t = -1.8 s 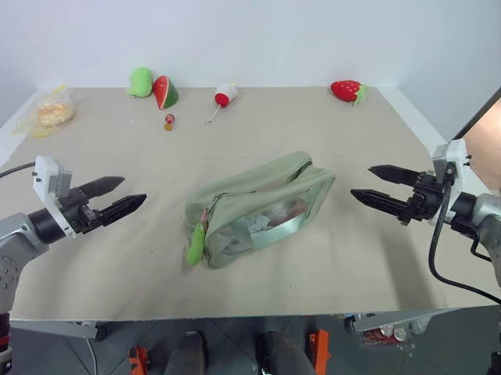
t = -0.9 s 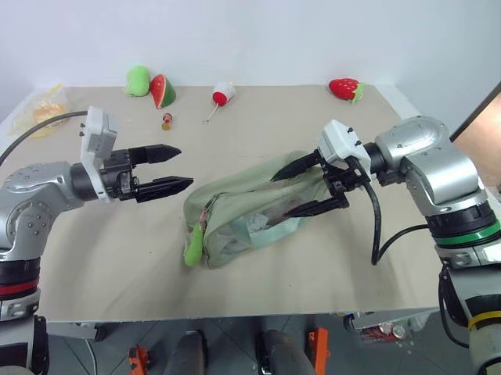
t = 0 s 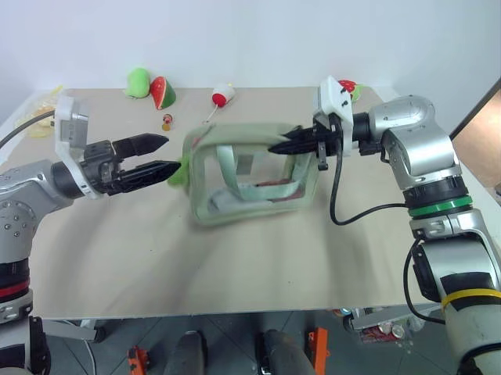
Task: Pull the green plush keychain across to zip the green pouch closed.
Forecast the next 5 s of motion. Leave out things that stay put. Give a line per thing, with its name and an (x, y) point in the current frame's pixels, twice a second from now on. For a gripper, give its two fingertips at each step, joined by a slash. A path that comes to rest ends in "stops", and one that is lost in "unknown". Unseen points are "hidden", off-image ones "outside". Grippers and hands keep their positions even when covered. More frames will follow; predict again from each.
green zippered pouch: (250, 173) (244, 163) (240, 172) (236, 180) stops
green plush keychain: (180, 172) (170, 149) (169, 159) (168, 167) (168, 167) (168, 167) (168, 167) (168, 167) (168, 165) (166, 165) (172, 122)
left gripper: (169, 139)/(182, 164) (159, 145)/(173, 166) (156, 157)/(171, 177) (154, 169)/(170, 187) (147, 167)/(164, 182) (140, 166)/(159, 177) (136, 165)/(156, 172) (144, 167)/(164, 173) (158, 163)/(176, 168) (169, 162)/(175, 166) (173, 115)/(176, 121)
right gripper: (279, 137)/(268, 149) (280, 118)/(271, 137) (285, 102)/(279, 126) (299, 108)/(294, 134) (298, 133)/(292, 152) (298, 158)/(290, 170) (297, 173)/(288, 181) stops

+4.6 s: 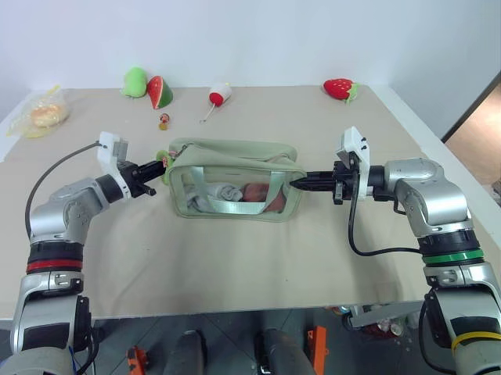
green plush keychain: (166, 166) (173, 111) (218, 129) (214, 139) (212, 141) (211, 143) (210, 145) (213, 145) (215, 147) (216, 148) (222, 148)
left gripper: (171, 162)/(174, 166) (174, 104)/(176, 110) (217, 114)/(220, 123) (204, 110)/(218, 138) (186, 129)/(199, 153) (168, 149)/(181, 168) (168, 167)/(182, 185) (176, 166)/(183, 172) (175, 167)/(182, 172) (174, 168)/(181, 173) (178, 167)/(185, 172)
right gripper: (299, 176)/(290, 184) (299, 176)/(290, 184) (299, 176)/(290, 184) (298, 176)/(289, 184) (297, 176)/(288, 183) (296, 176)/(287, 183) (296, 176)/(287, 183) (297, 175)/(288, 183) (299, 165)/(291, 183) (323, 102)/(310, 122) (252, 118)/(243, 147)

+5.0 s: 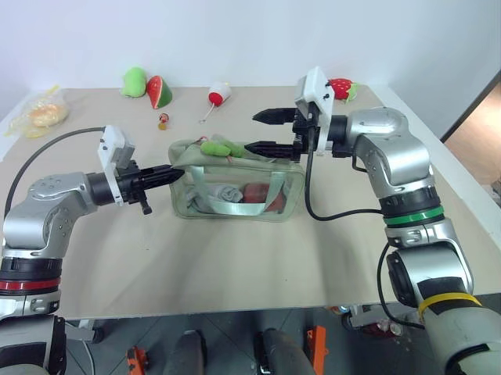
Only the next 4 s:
green plush keychain: (222, 148) (224, 148) (225, 147) (243, 141) (315, 149) (343, 162) (320, 194) (308, 209) (306, 209)
left gripper: (178, 167)/(185, 172) (180, 168)/(187, 173) (181, 169)/(188, 173) (181, 168)/(188, 173) (183, 169)/(190, 173) (183, 170)/(190, 174) (182, 172)/(189, 176) (169, 180)/(178, 185) (139, 193)/(153, 199)
right gripper: (252, 118)/(243, 147) (232, 135)/(228, 163) (234, 137)/(229, 148) (251, 131)/(248, 141) (321, 139)/(319, 148) (346, 153)/(346, 160) (320, 186)/(320, 193) (317, 192)/(312, 201) (348, 177)/(337, 190)

